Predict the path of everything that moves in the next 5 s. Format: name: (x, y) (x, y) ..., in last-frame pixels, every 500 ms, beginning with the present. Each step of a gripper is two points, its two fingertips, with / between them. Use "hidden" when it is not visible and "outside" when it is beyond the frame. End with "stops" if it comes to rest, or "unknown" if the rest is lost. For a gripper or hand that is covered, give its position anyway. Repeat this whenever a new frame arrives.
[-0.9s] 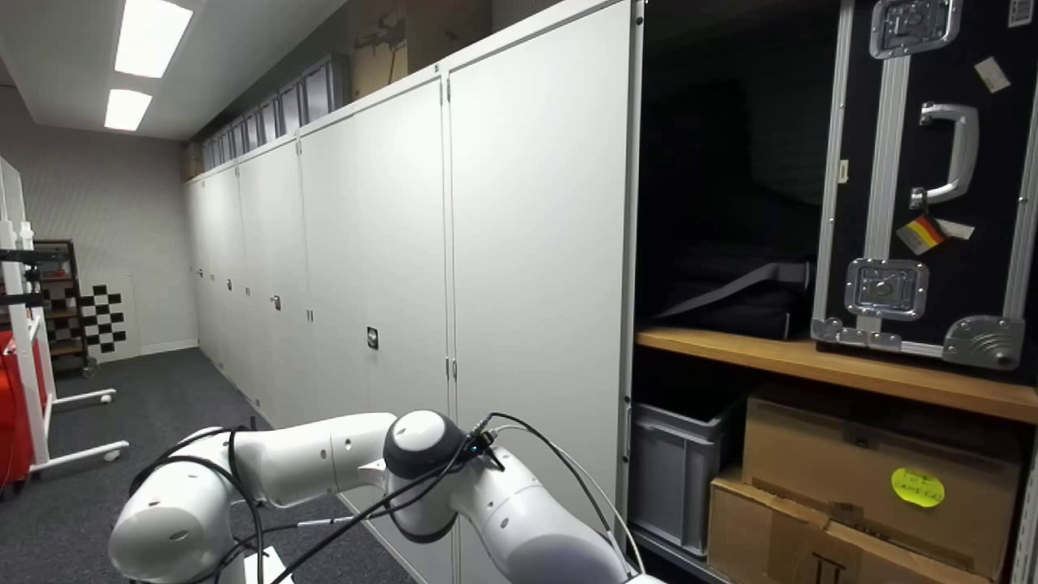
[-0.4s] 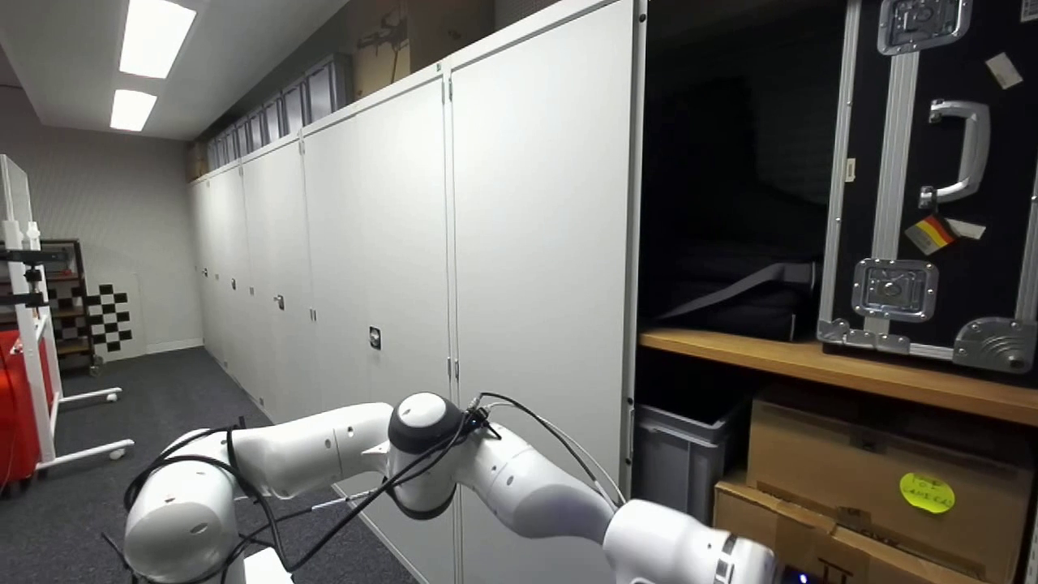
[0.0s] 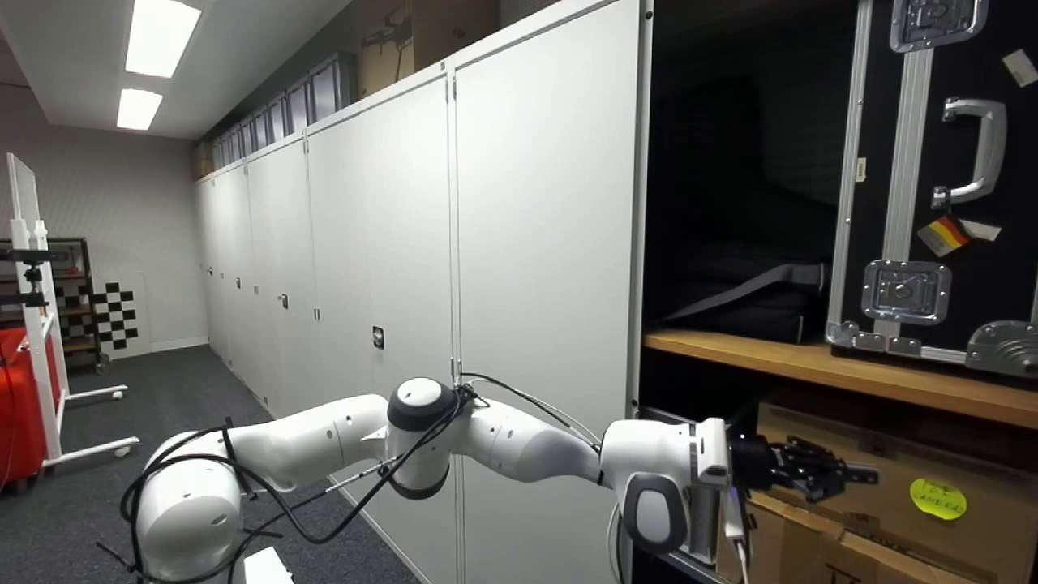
gripper: (881, 470)/(880, 470) (839, 421)/(839, 421) (855, 432)/(855, 432) (841, 437)/(840, 436) (788, 421)/(788, 421) (763, 410)/(763, 410) (728, 422)/(728, 422) (668, 417)/(667, 417) (583, 387)/(583, 387) (531, 381)/(531, 380) (495, 383)/(495, 383)

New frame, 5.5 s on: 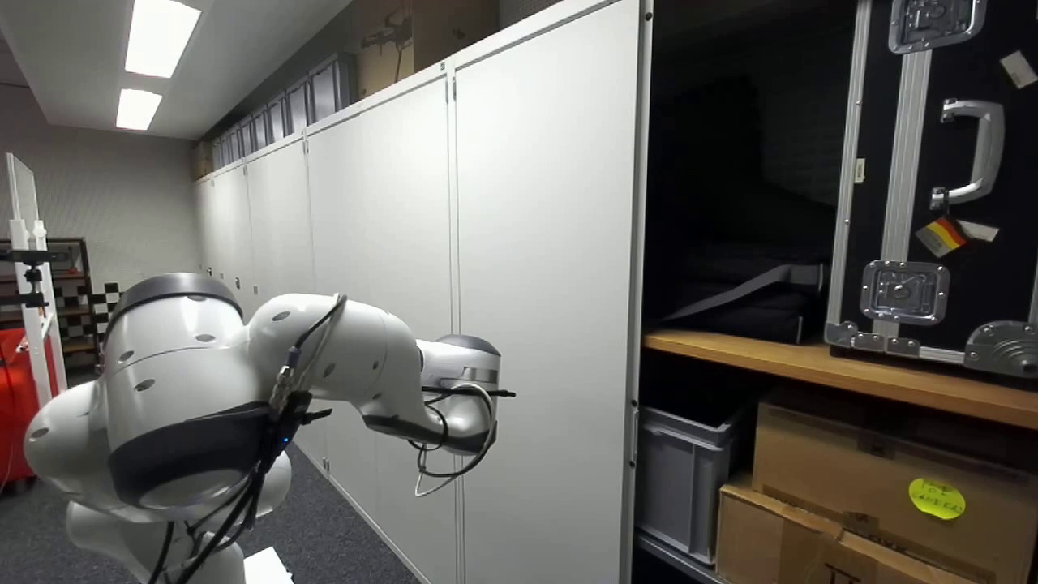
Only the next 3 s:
gripper: (462, 380)/(462, 379) (442, 375)/(442, 375) stops

